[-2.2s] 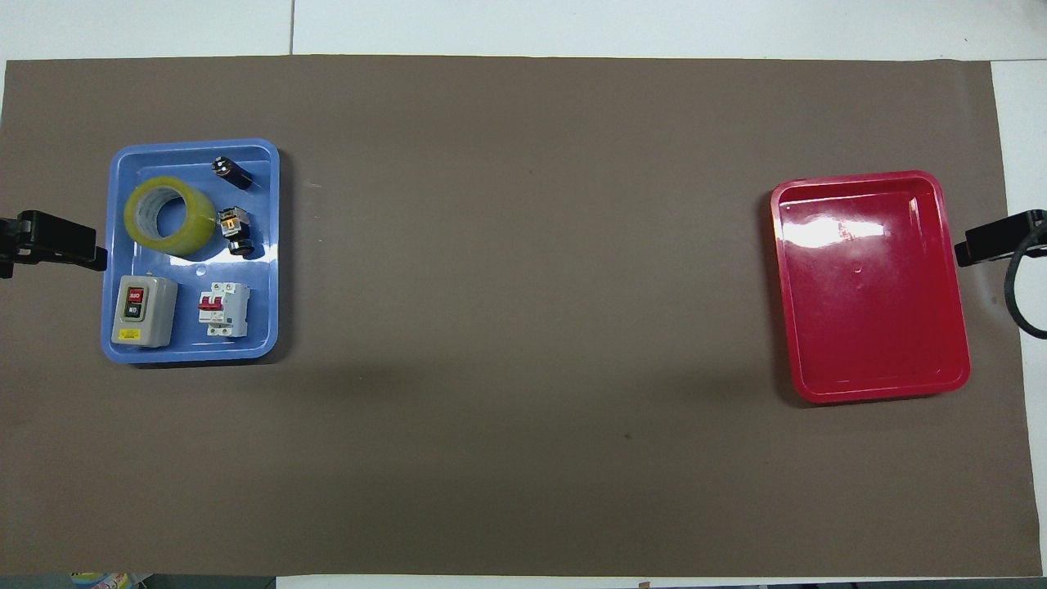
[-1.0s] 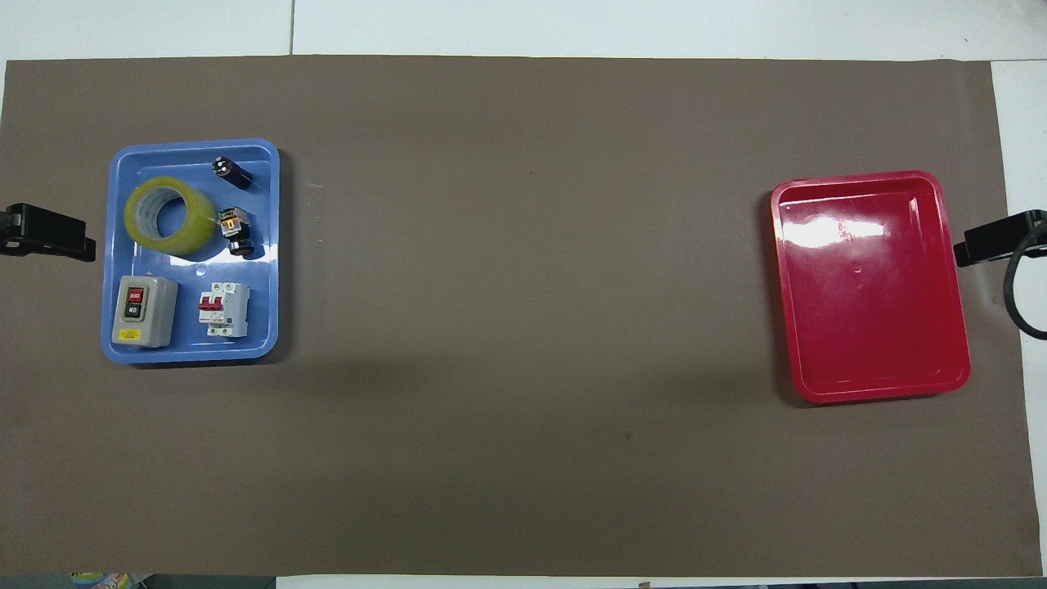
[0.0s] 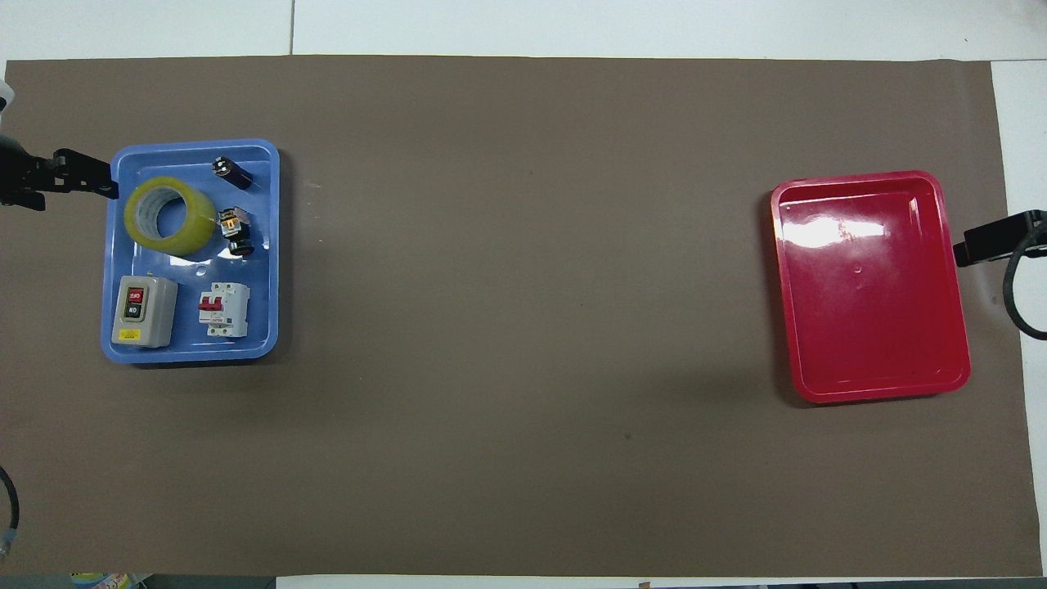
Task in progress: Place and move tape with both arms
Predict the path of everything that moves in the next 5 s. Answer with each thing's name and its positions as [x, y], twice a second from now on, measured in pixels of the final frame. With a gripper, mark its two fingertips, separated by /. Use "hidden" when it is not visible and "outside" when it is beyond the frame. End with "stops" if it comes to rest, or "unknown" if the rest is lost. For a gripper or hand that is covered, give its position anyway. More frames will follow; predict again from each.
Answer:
yellow tape roll: [170, 216] [170, 216] [170, 216] [170, 216] [164, 218] [166, 213] [287, 216] [445, 249] [509, 274] [527, 281] [527, 281]
robot's left gripper: [103, 186]/[34, 198] [135, 188]/[74, 201] [157, 216]/[101, 231] [174, 222]/[121, 238] [149, 229]/[135, 233] [100, 221]/[86, 225] [262, 216]/[247, 220] [428, 253]/[414, 256] [497, 277]/[484, 280] [512, 271]/[478, 278] [420, 242]/[355, 260]
robot's right gripper: outside/[965, 252] outside/[964, 252] outside/[964, 252] outside/[963, 253] outside/[963, 253] outside/[962, 253] outside/[962, 253] outside/[960, 253] outside/[959, 260] [1000, 251]/[913, 267] [800, 236]/[721, 246]

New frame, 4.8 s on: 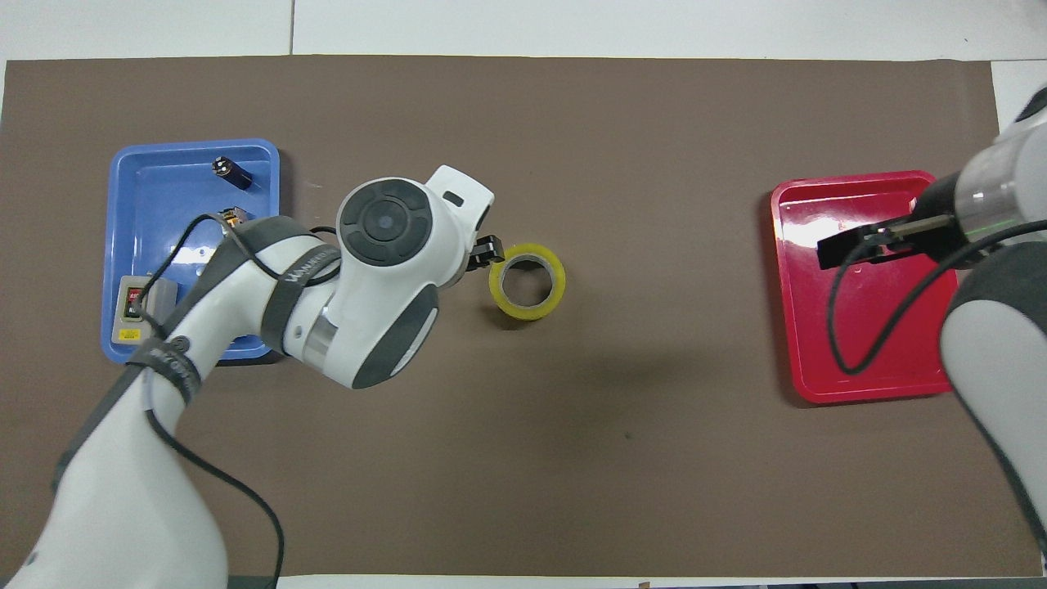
yellow tape roll: [527, 281] [527, 281] [527, 281] [527, 281] [596, 261] [705, 228] [807, 231] [853, 262] [869, 284] stops
robot's left gripper: [474, 254]/[413, 270] [291, 223]/[219, 240] [127, 222]/[41, 237] [73, 245]/outside [81, 259]/outside stops
robot's right gripper: [895, 241]/[812, 255] [640, 240]/[572, 244] [588, 268]/[530, 273] [588, 279]/[536, 283] [568, 282]/[555, 283] [703, 216]/[688, 217] [870, 219]/[855, 223] [890, 248]/[877, 252] [906, 269]/[893, 274] [909, 262]/[881, 273] [957, 228]/[891, 246]

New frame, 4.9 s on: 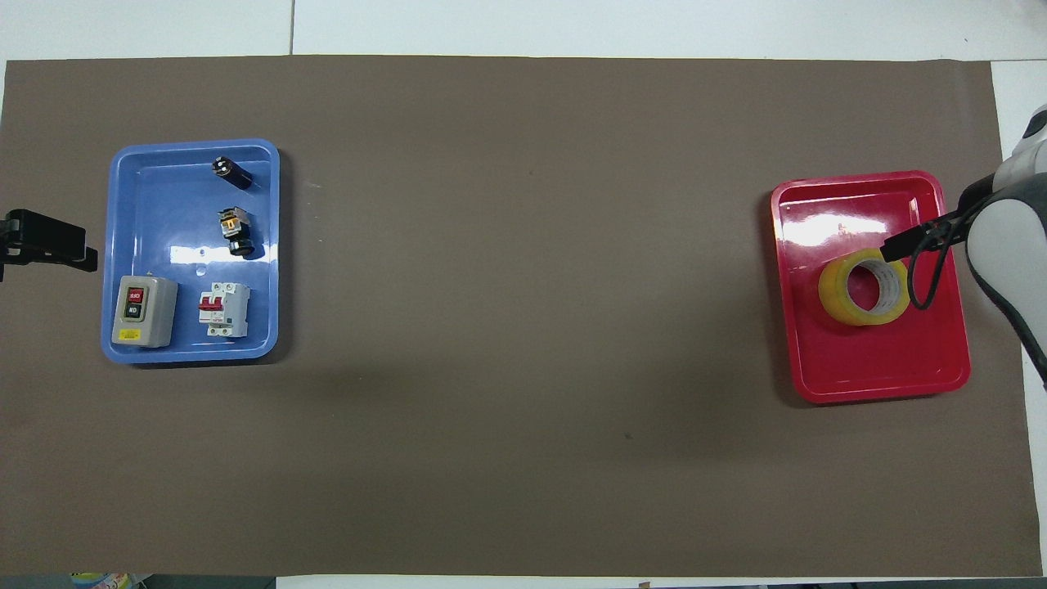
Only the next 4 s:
robot's right gripper: [951, 231]/[888, 251] [1036, 208]/[951, 224] outside/[980, 287] outside/[975, 274] outside/[980, 276] outside/[980, 275] outside/[980, 268] outside/[980, 268] outside/[970, 266]

